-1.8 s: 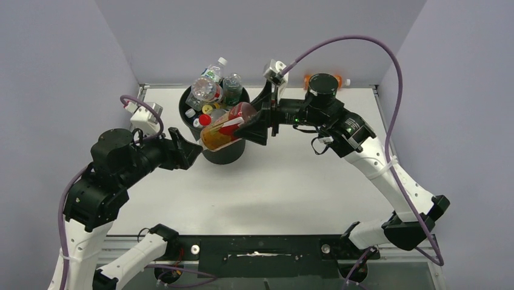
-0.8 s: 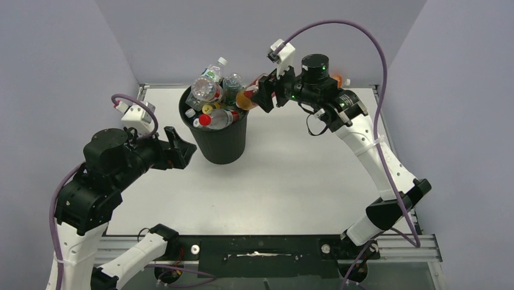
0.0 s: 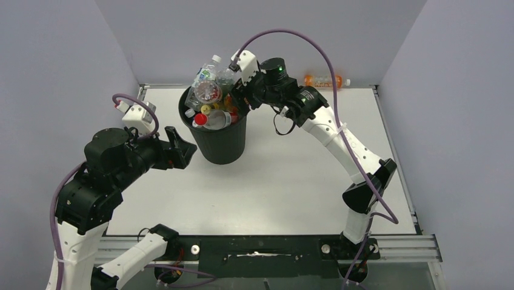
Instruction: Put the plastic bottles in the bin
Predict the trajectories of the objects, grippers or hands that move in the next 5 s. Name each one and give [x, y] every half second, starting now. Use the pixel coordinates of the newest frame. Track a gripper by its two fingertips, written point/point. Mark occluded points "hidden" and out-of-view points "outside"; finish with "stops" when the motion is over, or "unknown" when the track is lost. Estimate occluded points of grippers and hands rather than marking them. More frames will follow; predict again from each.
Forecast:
amber bottle with red label: [235, 101] [236, 100] [236, 99] [235, 98] [236, 99] [236, 99] [236, 99] [236, 99] [236, 99] [236, 99] [221, 103]
black bin: [216, 128] [215, 128] [215, 128] [215, 128] [215, 128] [215, 128] [215, 128] [215, 128] [215, 128] [215, 128] [203, 129]
robot's left gripper: [173, 142]/[196, 144] [173, 143]/[197, 145] [173, 143]/[197, 145] [173, 143]/[197, 145] [175, 143]/[198, 146] [177, 150]/[199, 153] [186, 162]/[206, 163] [190, 165]/[208, 164] [183, 163]/[201, 161] [182, 158]/[197, 163] [180, 160]/[195, 167]
robot's right gripper: [232, 102]/[244, 88] [233, 103]/[245, 89] [230, 110]/[245, 92] [238, 102]/[258, 83] [312, 77]/[337, 76] [365, 80]/[383, 91] [357, 81]/[368, 89] [355, 81]/[363, 89] [312, 88]/[321, 94] [272, 103]/[276, 110] [240, 118]/[244, 125]

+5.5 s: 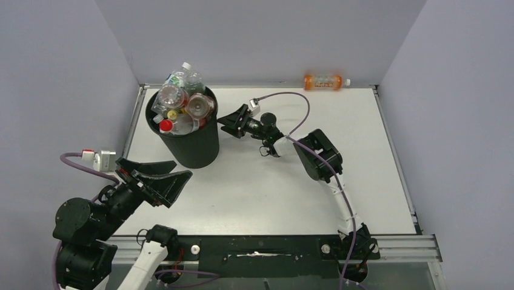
amber bottle with red label: [200, 108] [176, 113] [156, 121] stops
orange bottle with white cap: [325, 82] [325, 82] [325, 82] [325, 82] [325, 82] [325, 82] [325, 82] [325, 82] [325, 82] [312, 82] [285, 83]
black bin: [186, 130] [165, 132] [150, 134] stops
robot's left gripper: [177, 160]/[191, 168] [177, 158]/[191, 166] [189, 146]/[202, 153] [208, 126]/[219, 128] [268, 115]/[286, 122] [285, 114]/[304, 116] [269, 100]/[284, 97] [261, 93]/[275, 90] [260, 93]/[273, 92] [252, 104]/[264, 102] [249, 76]/[261, 74]
robot's right gripper: [217, 121]/[220, 127] [196, 125]/[200, 131] [186, 136]/[191, 141] [234, 127]/[237, 134] [267, 122]/[270, 129] [325, 104]/[332, 114] [348, 94]/[358, 104] [357, 78]/[365, 85] [350, 75]/[355, 81] [330, 77]/[335, 82] [304, 83]/[309, 86]

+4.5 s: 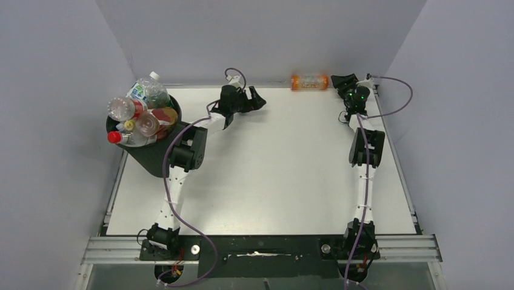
orange bottle with white cap: [312, 82] [285, 82] [273, 83] [268, 85] [267, 85] [267, 85] [267, 85] [263, 88] [258, 92] stops
robot's left gripper: [252, 104]/[265, 102] [250, 76]/[262, 74] [238, 83]/[248, 79] [249, 83]/[257, 82] [247, 89]/[255, 88] [239, 81]/[249, 79] [238, 83]/[249, 81] [237, 83]/[248, 81] [235, 85]/[245, 84] [235, 86]/[245, 84] [240, 87]/[250, 86]
robot's right gripper: [331, 76]/[335, 82] [304, 83]/[310, 86] [291, 86]/[297, 88] [286, 90]/[291, 92] [287, 93]/[292, 94] [289, 83]/[295, 83] [287, 88]/[292, 88] [280, 92]/[285, 91] [269, 110]/[273, 107] [296, 83]/[301, 82] [285, 95]/[291, 93]

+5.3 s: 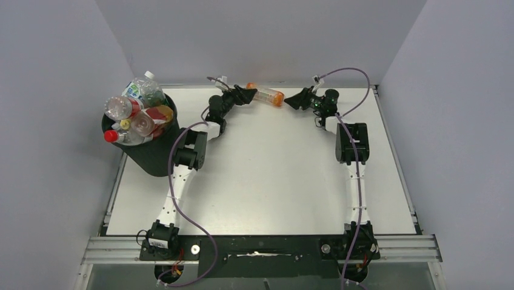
orange bottle with white cap: [267, 95] [268, 102] [264, 118] [260, 140] [259, 146] [254, 144] [245, 147] [249, 133] [247, 123] [243, 116] [236, 125]
robot's left gripper: [246, 90]/[256, 90] [247, 97]/[257, 97] [244, 114]/[257, 112] [238, 129]/[254, 128] [236, 135]/[252, 132] [228, 144]/[245, 138] [218, 153]/[235, 146] [211, 146]/[231, 139] [223, 141]/[236, 133] [231, 128]/[236, 122] [226, 126]/[230, 121]
robot's right gripper: [284, 100]/[289, 99] [282, 109]/[286, 108] [280, 124]/[283, 123] [272, 157]/[276, 157] [276, 159]/[279, 158] [276, 146]/[277, 144] [271, 148]/[272, 145] [275, 139]/[277, 136] [273, 126]/[273, 124] [272, 129]/[272, 125] [266, 137]/[265, 133]

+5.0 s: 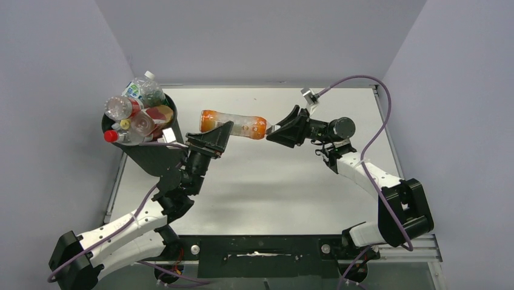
orange bottle with white cap: [236, 125] [234, 121] [171, 105] [110, 96] [81, 97] [61, 94] [86, 95] [144, 97] [192, 64] [198, 21] [145, 32]
robot's left gripper: [227, 126]/[231, 122] [225, 118]/[228, 116] [187, 98]/[192, 96] [98, 91]/[106, 86] [70, 94]/[83, 86] [31, 98]/[44, 88] [84, 60]/[100, 59] [173, 96]/[190, 107] [198, 75]/[221, 83] [205, 3]/[223, 11] [105, 15]/[120, 12]
robot's right gripper: [266, 137]/[266, 133] [263, 141]/[262, 137] [262, 148]/[260, 135] [261, 149]/[260, 136] [259, 151]/[258, 139] [257, 152]/[255, 141] [253, 147]/[252, 136] [253, 144]/[253, 134] [264, 138]/[264, 129] [271, 135]/[268, 130] [269, 138]/[264, 136]

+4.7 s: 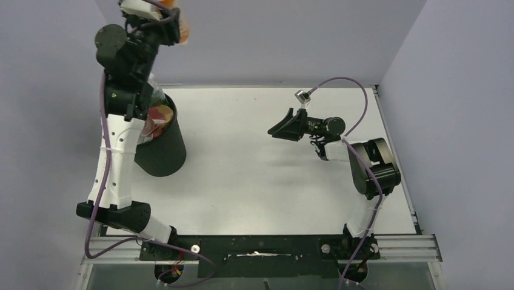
orange bottle with white cap: [173, 18] [121, 44] [73, 69] [57, 89] [78, 113] [88, 115] [96, 114] stops
robot's left gripper: [159, 4]/[175, 7] [72, 32]/[88, 26] [63, 73]/[79, 63] [29, 92]/[45, 79] [64, 114]/[75, 103] [74, 117]/[85, 107] [88, 113]/[99, 105] [90, 116]/[105, 106] [79, 116]/[99, 101] [54, 98]/[81, 81] [94, 59]/[119, 54]
robot's right gripper: [272, 135]/[268, 132] [265, 141]/[260, 139] [262, 145]/[256, 144] [260, 147]/[254, 146] [257, 151]/[251, 150] [255, 150]/[249, 149] [249, 153]/[243, 151] [248, 153]/[243, 151] [247, 154]/[242, 151] [247, 155]/[241, 152] [248, 136]/[246, 131]

